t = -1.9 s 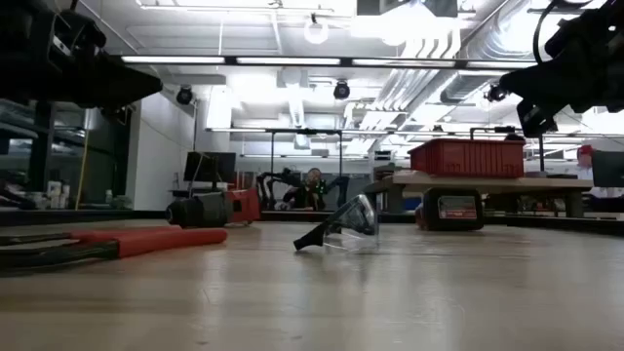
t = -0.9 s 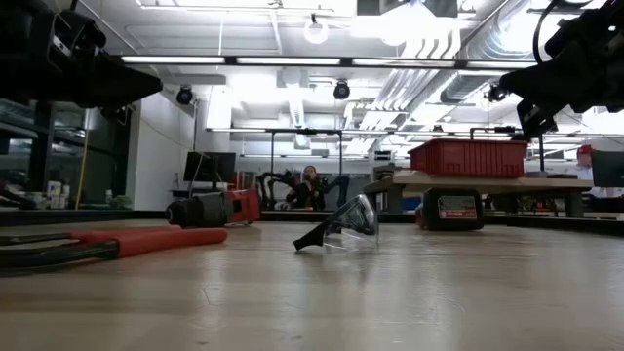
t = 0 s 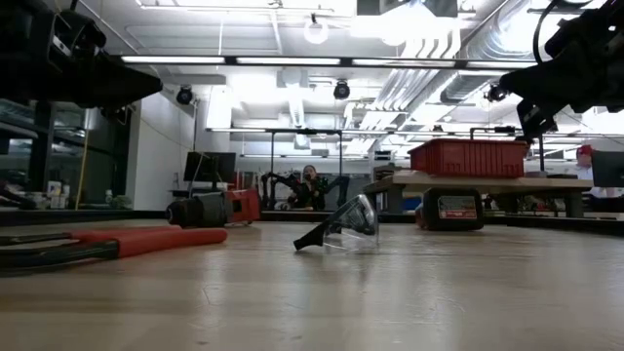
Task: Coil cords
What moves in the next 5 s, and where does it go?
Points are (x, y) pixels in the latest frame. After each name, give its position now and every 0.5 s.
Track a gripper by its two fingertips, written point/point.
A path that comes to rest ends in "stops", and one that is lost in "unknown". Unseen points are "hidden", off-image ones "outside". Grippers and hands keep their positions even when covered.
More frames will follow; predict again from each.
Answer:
left gripper: (162, 87)/(159, 82) (162, 87)/(159, 82) (162, 87)/(159, 82) (162, 87)/(159, 82) (162, 87)/(159, 82) (162, 87)/(159, 82) (162, 87)/(159, 82) (163, 88)/(160, 83) (167, 94)/(164, 89) (172, 101)/(169, 95) (186, 103)/(182, 96)
right gripper: (499, 84)/(502, 78) (499, 84)/(502, 78) (499, 84)/(502, 78) (499, 84)/(502, 78) (499, 84)/(502, 78) (503, 82)/(510, 78) (527, 72)/(556, 76) (555, 65)/(601, 69) (534, 111)/(591, 116) (513, 157)/(581, 163) outside

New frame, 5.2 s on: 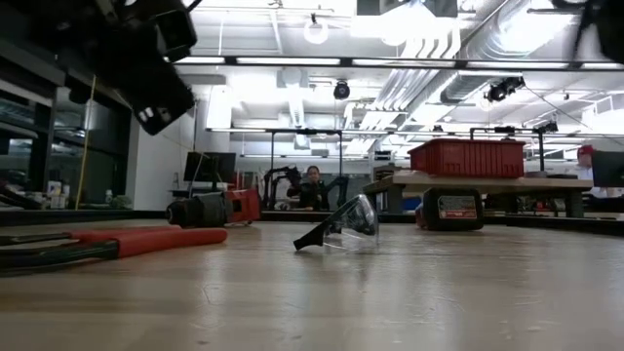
white cord: hidden hidden hidden hidden hidden (456, 32) (361, 44) (324, 36) (324, 39) (322, 34) (321, 32)
left gripper: (194, 102)/(190, 96) (224, 108)/(221, 100) (219, 110)/(217, 102) (214, 113)/(212, 104) (215, 81)/(212, 73) (222, 14)/(216, 10) outside outside outside outside outside

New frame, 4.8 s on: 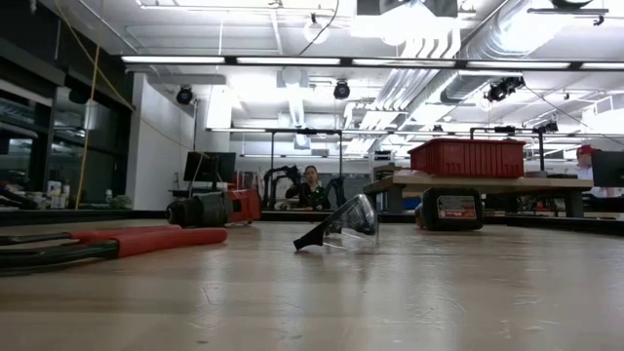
white cord: (322, 32) (321, 32) (296, 34) (282, 13) (282, 24) (281, 12) (331, 35) (276, 73) (271, 61) (284, 50) (287, 65)

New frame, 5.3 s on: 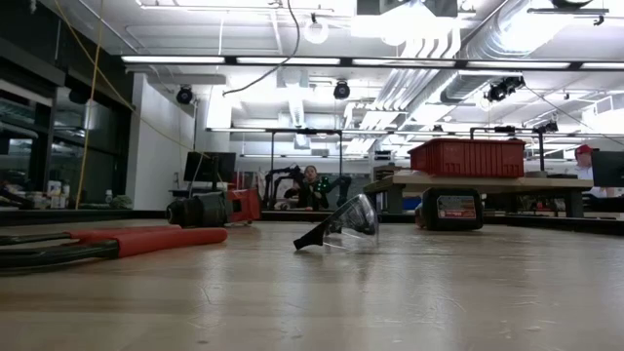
white cord: (287, 59) (340, 49) (361, 87) (381, 127) (395, 136) (404, 124) stops
black spool: hidden (330, 181) (360, 192) (392, 203) (408, 209) (408, 209) (408, 209) (408, 209) (408, 209) (407, 209) (400, 208)
clear safety glasses: (341, 225) (341, 225) (354, 224) (367, 222) (373, 221) stops
left gripper: outside outside outside (288, 125)/(295, 110) (322, 144)/(329, 131) (365, 163)/(372, 154) (387, 176)/(392, 170) (397, 188)/(400, 183) (398, 190)/(401, 186) (395, 184)/(398, 180) (389, 139)/(393, 134)

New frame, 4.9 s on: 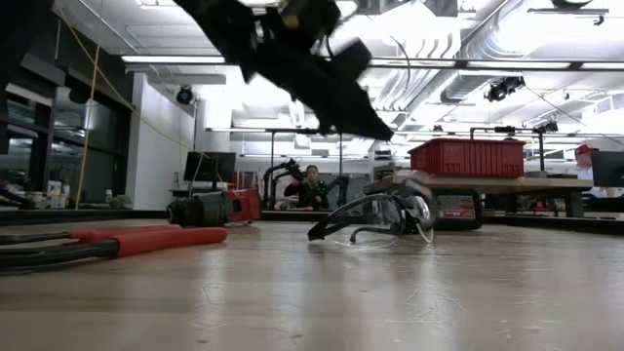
white cord: (406, 122) (407, 132) (409, 142) (339, 171) (186, 150) (140, 149) (119, 149) (93, 139) (89, 130) (82, 122) (71, 125)
black spool: (406, 208) (363, 209) (321, 210) (254, 208) (146, 204) (93, 202) (55, 202) (29, 202) (20, 201) (16, 200) (15, 200)
right gripper: outside outside outside outside (323, 3)/(328, 8) (228, 61)/(236, 72) (124, 126)/(136, 140) (90, 145)/(100, 153) (86, 125)/(97, 135) (62, 106)/(77, 115) (36, 78)/(46, 87)

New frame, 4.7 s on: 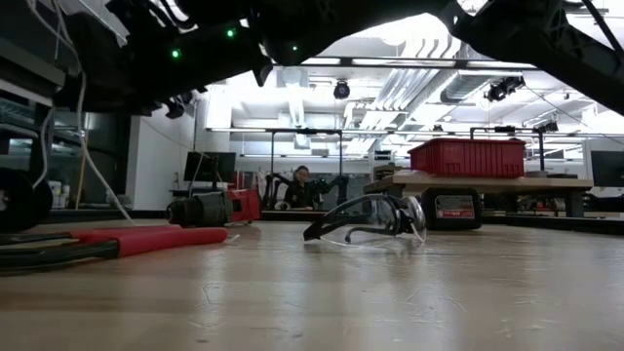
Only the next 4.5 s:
white cord: (76, 122) (68, 127) (59, 127) (193, 110) (327, 94) (379, 118) (377, 169) (377, 212) (370, 215) (363, 214)
black spool: (16, 200) (15, 200) (13, 200) (111, 201) (210, 202) (277, 203) (322, 204) (359, 205) stops
left gripper: outside outside outside outside outside outside outside outside (230, 18)/(237, 4) (242, 60)/(250, 45)
right gripper: (53, 99)/(68, 109) (25, 64)/(31, 72) (15, 20)/(21, 27) outside outside outside outside outside (400, 49)/(424, 53) (393, 143)/(416, 149)

